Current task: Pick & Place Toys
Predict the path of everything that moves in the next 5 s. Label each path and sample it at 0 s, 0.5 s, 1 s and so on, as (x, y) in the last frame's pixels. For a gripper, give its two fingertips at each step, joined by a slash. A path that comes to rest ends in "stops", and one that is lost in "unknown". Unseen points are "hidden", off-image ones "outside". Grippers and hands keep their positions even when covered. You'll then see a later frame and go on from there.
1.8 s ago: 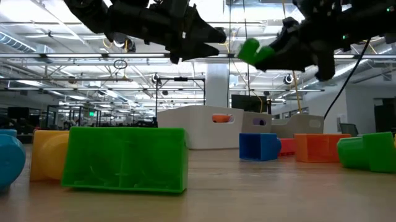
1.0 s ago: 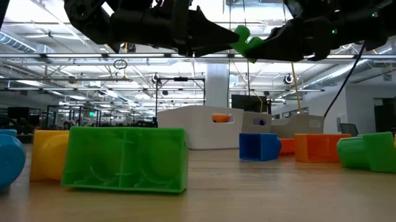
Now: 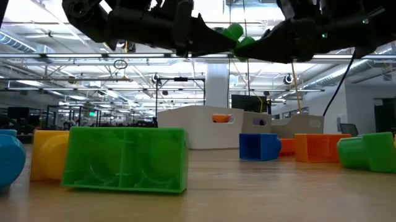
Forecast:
light green studded block: (236, 41) (205, 73) (178, 109) hidden hidden hidden hidden hidden hidden hidden hidden
long dark green brick: hidden hidden hidden hidden hidden hidden hidden hidden (329, 123) (280, 74) (248, 58)
robot's left gripper: (231, 44)/(234, 41) (201, 78)/(206, 77) (174, 113)/(183, 111) (177, 110)/(189, 106) (177, 110)/(189, 106) (177, 110)/(190, 106) (178, 110)/(190, 105) (178, 109)/(191, 105) (178, 109)/(191, 105) (203, 88)/(213, 74) (221, 51)/(227, 29)
robot's right gripper: (236, 55)/(235, 55) (260, 53)/(260, 56) (304, 90)/(292, 95) outside/(357, 72) outside outside/(379, 147) (358, 119)/(338, 121) (370, 157)/(348, 151) (355, 143)/(345, 141) (274, 59)/(271, 55) (255, 72)/(254, 68)

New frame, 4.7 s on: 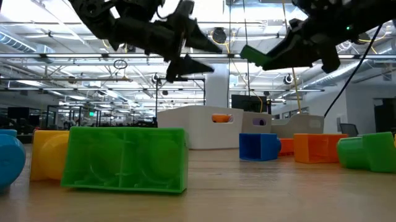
long dark green brick: (257, 57) (242, 59) (239, 55) (239, 59) (234, 63) (205, 93) hidden hidden hidden hidden hidden
small dark green block: hidden hidden hidden hidden hidden hidden hidden hidden hidden (298, 129) (289, 98)
robot's left gripper: (214, 69)/(222, 51) (220, 53)/(227, 31) (219, 56)/(226, 34) (236, 66)/(247, 48) (234, 61)/(237, 56) (206, 92)/(210, 88) (187, 111)/(195, 106) (183, 112)/(200, 102) (185, 111)/(200, 102) (185, 111)/(201, 101) (201, 94)/(214, 81)
robot's right gripper: (264, 65)/(263, 62) (249, 68)/(248, 64) (246, 66)/(245, 62) (246, 67)/(246, 63) (249, 66)/(250, 62) (271, 64)/(270, 64) (279, 73)/(276, 74) (305, 115)/(293, 114) (308, 145)/(297, 143) (296, 131)/(292, 130) (274, 64)/(271, 67)

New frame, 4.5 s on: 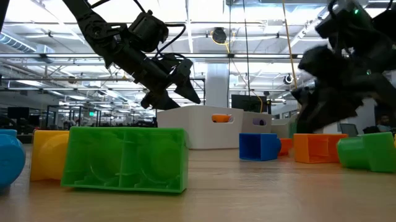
small dark green block: (298, 129) (289, 98) (279, 66) (270, 35) (270, 33) (270, 31) (270, 28) hidden hidden hidden hidden
robot's left gripper: (185, 111)/(201, 101) (201, 94)/(214, 81) (227, 40)/(232, 31) (255, 39)/(261, 47) (274, 28)/(286, 37) (275, 28)/(283, 36) (269, 27)/(277, 32) (230, 66)/(235, 69) (190, 112)/(197, 114) (200, 107)/(208, 107) (200, 106)/(209, 106)
robot's right gripper: (296, 131)/(292, 130) (274, 64)/(271, 67) (271, 40)/(268, 46) (266, 32)/(263, 38) (263, 35)/(260, 42) (264, 31)/(260, 38) (270, 18)/(263, 30) (295, 14)/(284, 30) (292, 19)/(281, 34) (282, 28)/(271, 43) (395, 6)/(324, 35)

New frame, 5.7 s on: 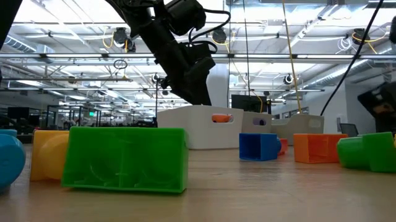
yellow-orange studded brick: hidden (394, 155) (363, 81) (331, 6) (293, 35) (269, 48) (261, 53) (253, 45) (242, 52) (210, 83) (195, 106)
robot's left gripper: (201, 106)/(210, 105) (201, 106)/(210, 105) (201, 106)/(210, 105) (213, 97)/(222, 95) (227, 82)/(233, 74) (222, 63)/(220, 49) (243, 55)/(248, 41) (248, 44)/(251, 31) (242, 46)/(243, 42) (204, 88)/(207, 86) (190, 103)/(202, 95)
robot's right gripper: outside outside outside outside/(335, 6) (292, 41)/(289, 45) (275, 46)/(273, 49) (272, 55)/(269, 58) (263, 43)/(260, 46) (260, 43)/(257, 48) (274, 45)/(266, 57) (276, 48)/(268, 60)

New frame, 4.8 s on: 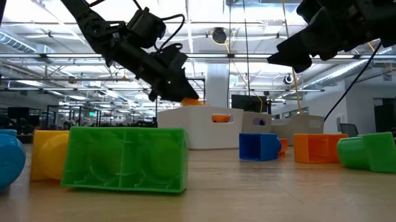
orange sloped block: (320, 149) (320, 149) (318, 146) (317, 143) (315, 140) stops
large green two-stud block: (370, 152) (370, 152) (377, 153) (385, 155) (392, 157) hidden (394, 158) (394, 158) hidden hidden hidden
robot's right gripper: (275, 49)/(267, 60) (311, 41)/(286, 57) (387, 131)/(336, 132) (372, 155)/(335, 151) (394, 146)/(348, 147) outside outside outside/(394, 169) outside outside outside

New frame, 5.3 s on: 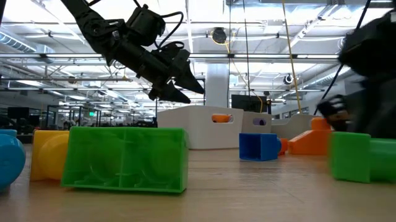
orange sloped block: (315, 140) (315, 140) (315, 140) (316, 140) (317, 140) (302, 97) (288, 54) (280, 50) (275, 56) (272, 59) (272, 60)
large green two-stud block: (361, 157) (351, 156) (351, 156) (312, 151) (273, 147) stops
blue single-stud block: (259, 147) (259, 147) (259, 147) (247, 146) (234, 144) stops
robot's left gripper: (192, 101)/(204, 91) (192, 100)/(204, 91) (193, 98)/(206, 88) (193, 98)/(206, 88) (193, 99)/(205, 89) (194, 97)/(206, 87) (200, 91)/(211, 77) (231, 45)/(236, 22) (264, 60)/(275, 39) (268, 64)/(273, 53) (268, 62)/(274, 50)
robot's right gripper: (361, 153)/(354, 153) (367, 115)/(320, 128) (336, 131)/(285, 133) (264, 116)/(252, 111) (318, 130)/(304, 129) (326, 153)/(316, 150) (286, 79)/(281, 81) (262, 62)/(259, 68) (264, 55)/(261, 61) (265, 61)/(262, 67) (268, 59)/(264, 66)

